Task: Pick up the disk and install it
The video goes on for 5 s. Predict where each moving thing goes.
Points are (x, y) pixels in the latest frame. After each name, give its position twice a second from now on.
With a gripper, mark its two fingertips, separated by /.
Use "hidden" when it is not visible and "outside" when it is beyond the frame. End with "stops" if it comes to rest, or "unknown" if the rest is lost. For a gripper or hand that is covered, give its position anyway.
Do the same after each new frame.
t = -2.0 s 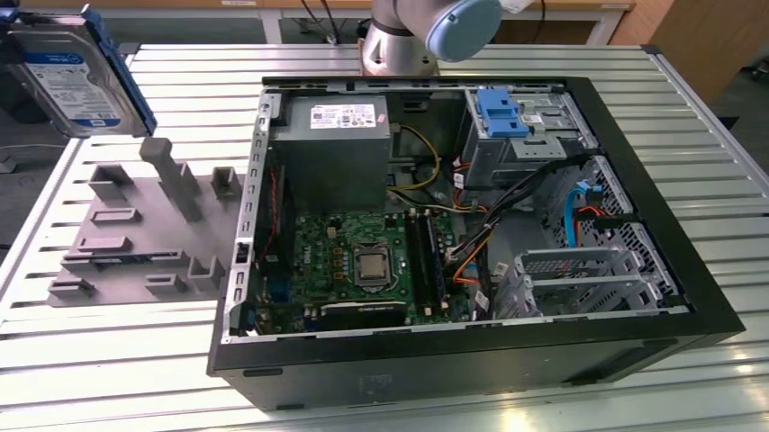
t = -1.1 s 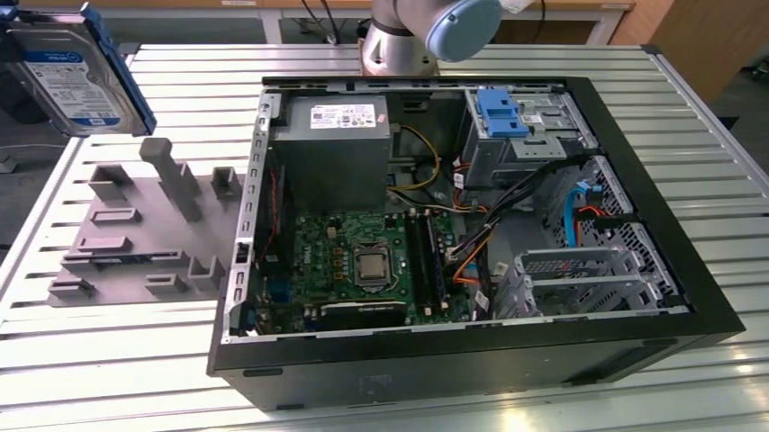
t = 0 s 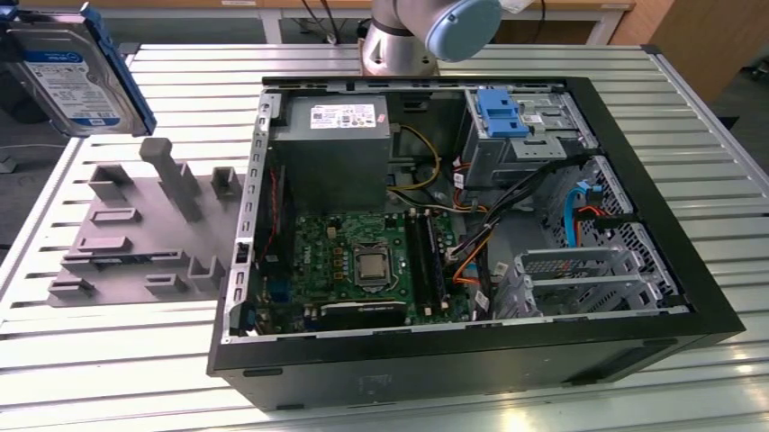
hard disk in blue caddy: (76, 76) (75, 75) (74, 74) (73, 72) (71, 68) (70, 65) (68, 63) (66, 60) (64, 58) (63, 55) (61, 52)
gripper: (33, 44)/(21, 59) (33, 44)/(21, 59) (32, 43)/(20, 57) (31, 42)/(19, 56) (29, 39)/(17, 54) (25, 34)/(13, 48) (23, 30)/(10, 45) (21, 27)/(8, 42) (19, 24)/(5, 38) (16, 20)/(2, 35) (13, 16)/outside

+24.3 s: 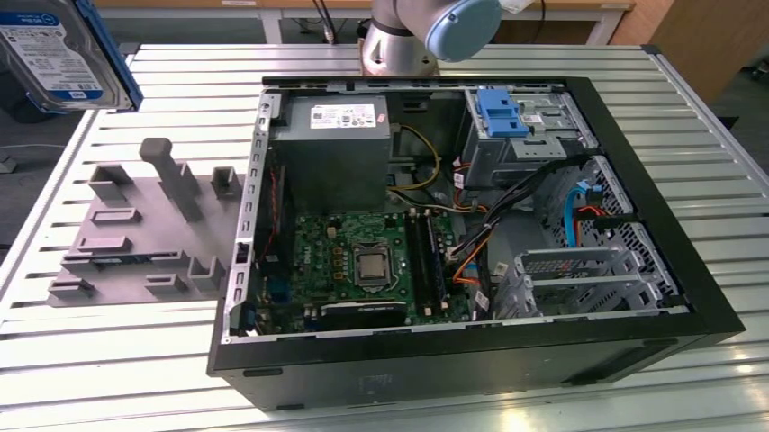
hard disk in blue caddy: (56, 44) (56, 43) (55, 41) (54, 39) (53, 38) (52, 36) (51, 34) (51, 33) (50, 31) stops
gripper: (6, 7)/outside (6, 7)/outside (6, 7)/outside (5, 6)/outside outside outside outside outside outside outside outside

